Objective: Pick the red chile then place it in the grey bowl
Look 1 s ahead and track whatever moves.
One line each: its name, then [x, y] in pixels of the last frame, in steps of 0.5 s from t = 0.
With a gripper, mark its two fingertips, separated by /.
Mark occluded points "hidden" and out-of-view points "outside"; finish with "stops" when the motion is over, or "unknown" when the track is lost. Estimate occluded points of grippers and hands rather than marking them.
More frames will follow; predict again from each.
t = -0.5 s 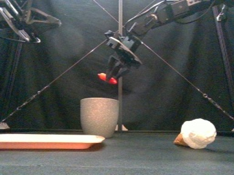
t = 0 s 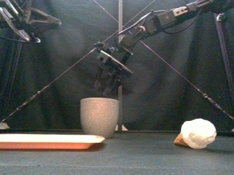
right gripper: [95, 90]/[105, 95] [114, 34]/[117, 46] [168, 13]/[162, 27]

